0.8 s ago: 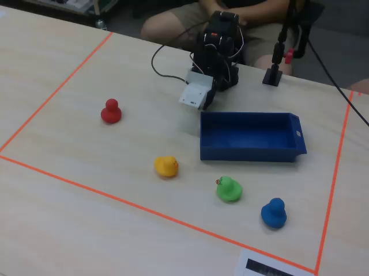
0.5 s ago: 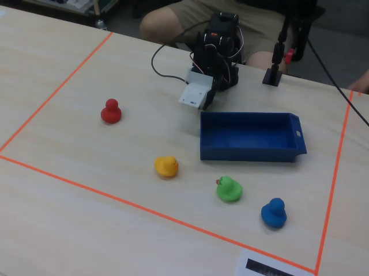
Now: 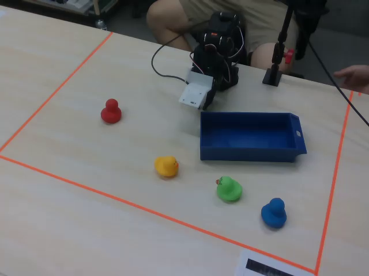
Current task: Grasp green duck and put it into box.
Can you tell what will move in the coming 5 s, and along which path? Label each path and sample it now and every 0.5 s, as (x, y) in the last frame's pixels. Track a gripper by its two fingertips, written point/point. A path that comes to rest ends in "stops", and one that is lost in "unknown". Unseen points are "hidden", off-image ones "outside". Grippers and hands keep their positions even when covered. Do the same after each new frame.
green rubber duck: (229, 189) (229, 189) (229, 189) (229, 189) (229, 189) (229, 189) (229, 189) (229, 189) (231, 169) (233, 149) (243, 117)
gripper: (200, 110)/(201, 110) (200, 110)/(201, 110) (200, 110)/(201, 110) (200, 110)/(201, 110) (199, 109)/(199, 109) (203, 89)/(219, 93) (228, 135)/(250, 141) (210, 170)/(230, 177) (217, 182)/(237, 190) (220, 185)/(225, 187) (235, 119)/(240, 119)

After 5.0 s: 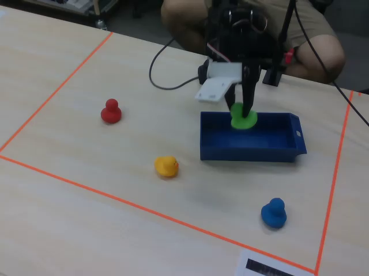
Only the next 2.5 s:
green rubber duck: (243, 117) (239, 126) (235, 133) stops
gripper: (235, 119)/(240, 119) (229, 126)/(232, 127) (215, 119)/(229, 123) (199, 57)/(199, 57) (193, 101)/(193, 101) (197, 112)/(197, 112)

